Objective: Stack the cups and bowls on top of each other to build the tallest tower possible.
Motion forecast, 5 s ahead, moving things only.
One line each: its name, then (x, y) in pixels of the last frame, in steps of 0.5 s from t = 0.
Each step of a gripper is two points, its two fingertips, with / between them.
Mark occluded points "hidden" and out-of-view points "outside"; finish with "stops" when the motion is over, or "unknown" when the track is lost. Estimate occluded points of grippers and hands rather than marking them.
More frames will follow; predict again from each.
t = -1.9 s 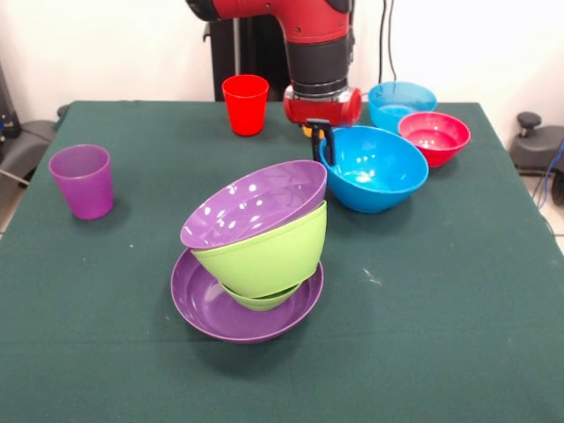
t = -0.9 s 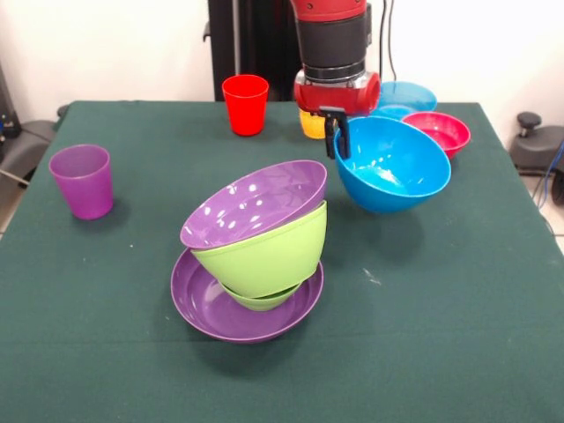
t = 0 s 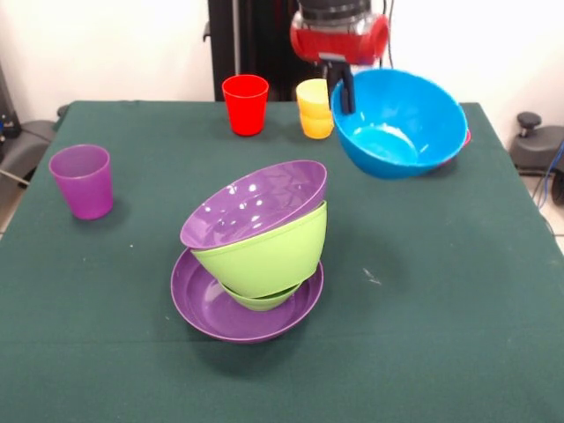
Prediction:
large blue bowl: (399, 123) (385, 72) (360, 56) (345, 76) (342, 102) (347, 124) (330, 127) (292, 121) (285, 115) (323, 123) (380, 152)
gripper: (345, 115)/(345, 115) (327, 54)/(327, 54) (308, 37)/(308, 37) (287, 66)/(287, 66) (290, 91)/(290, 91) (292, 118)/(292, 118) (287, 124)/(287, 124) (247, 116)/(247, 116) (234, 99)/(234, 99) (270, 122)/(270, 122) (330, 156)/(330, 156)

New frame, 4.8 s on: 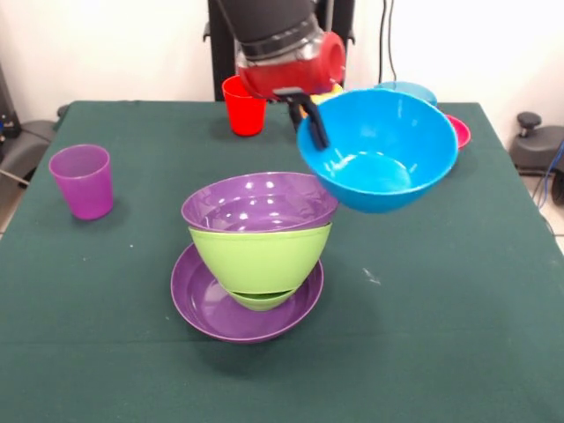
large blue bowl: (377, 150) (387, 157) (347, 158) (307, 138) (297, 133) (297, 123) (303, 95) (313, 54) (301, 50) (246, 73) (185, 107)
shallow purple dish: (261, 204) (258, 204) (212, 204) (186, 211) stops
large green bowl: (261, 241) (258, 241) (216, 242) (197, 244) (201, 240) stops
small green bowl: (260, 282) (260, 282) (240, 275) (231, 266) stops
shallow purple dish: (247, 285) (247, 285) (246, 284) (244, 274) (243, 269) stops
gripper: (320, 150)/(320, 150) (328, 164)/(328, 164) (282, 158)/(282, 158) (253, 137)/(253, 137) (249, 127)/(249, 127) (245, 118)/(245, 118) (249, 85)/(249, 85) (259, 39)/(259, 39) (246, 41)/(246, 41) (199, 71)/(199, 71) (149, 100)/(149, 100)

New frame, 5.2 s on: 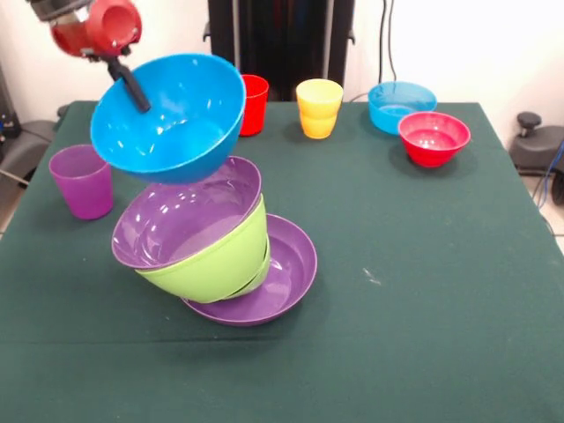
large blue bowl: (168, 118) (175, 143) (234, 195) (310, 206) (348, 188) (356, 177) (344, 175) (327, 182) (302, 217) (293, 220) (296, 220)
shallow purple dish: (187, 213) (187, 213) (228, 213) (287, 226) (286, 231) (281, 231) (281, 231) (283, 231) (287, 233) (278, 233) (280, 233)
large green bowl: (202, 243) (202, 243) (234, 247) (293, 258) (293, 258) (289, 256) (289, 256) (290, 257) (294, 258) (288, 258) (289, 258)
small green bowl: (230, 264) (230, 264) hidden (268, 280) (267, 284) stops
shallow purple dish: (243, 269) (243, 269) (243, 269) (248, 268) (243, 278) (241, 284) stops
gripper: (145, 107)/(145, 107) (147, 137)/(147, 137) (194, 186)/(194, 186) (263, 193)/(263, 193) (289, 177)/(289, 177) (295, 165)/(295, 165) (280, 165)/(280, 165) (269, 163)/(269, 163) (279, 162)/(247, 163) stops

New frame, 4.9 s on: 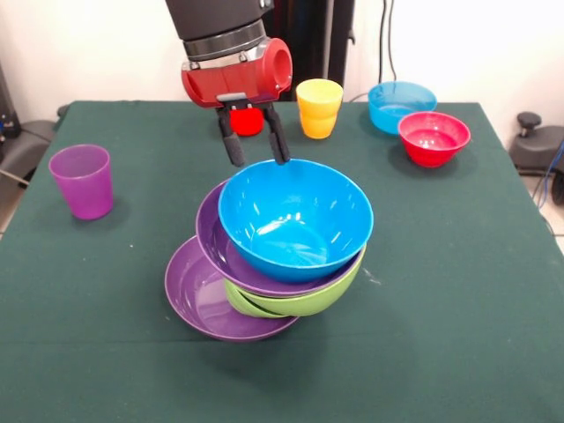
gripper: (278, 161)/(246, 163) (260, 91)/(229, 94) (245, 10)/(212, 13) (243, 16)/(210, 20) (184, 70)/(159, 72) (154, 80)/(134, 80) (164, 97)/(142, 96) (184, 133)/(161, 133) (168, 143)/(145, 143) (137, 113)/(114, 111) (97, 92)/(71, 90)

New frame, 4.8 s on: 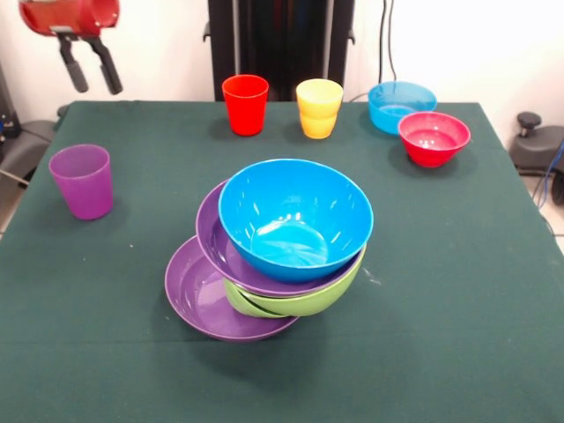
gripper: (118, 93)/(94, 92) (88, 96)/(62, 94) (88, 128)/(61, 126) (105, 180)/(73, 179) (122, 206)/(90, 204) (114, 213)/(83, 211) (112, 212)/(82, 210) (93, 165)/(63, 162) (79, 126)/(49, 123) (88, 136)/(61, 133) (148, 146)/(121, 145)

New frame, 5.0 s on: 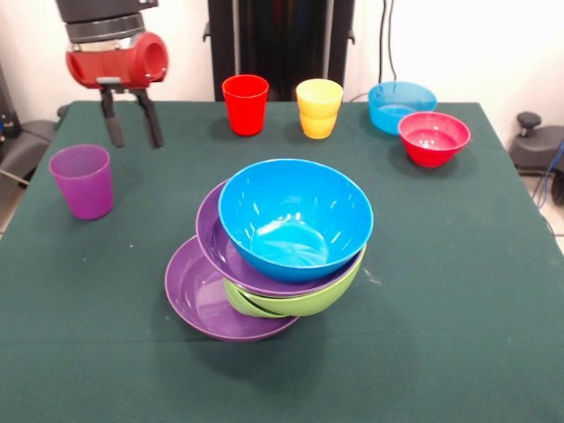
gripper: (154, 146)/(127, 145) (171, 130)/(144, 129) (175, 132)/(148, 131) (175, 139)/(149, 138) (163, 156)/(139, 155) (144, 178)/(122, 177) (122, 173)/(102, 171) (105, 145)/(82, 143) (93, 121)/(69, 118) (114, 152)/(90, 150) (138, 173)/(114, 172)

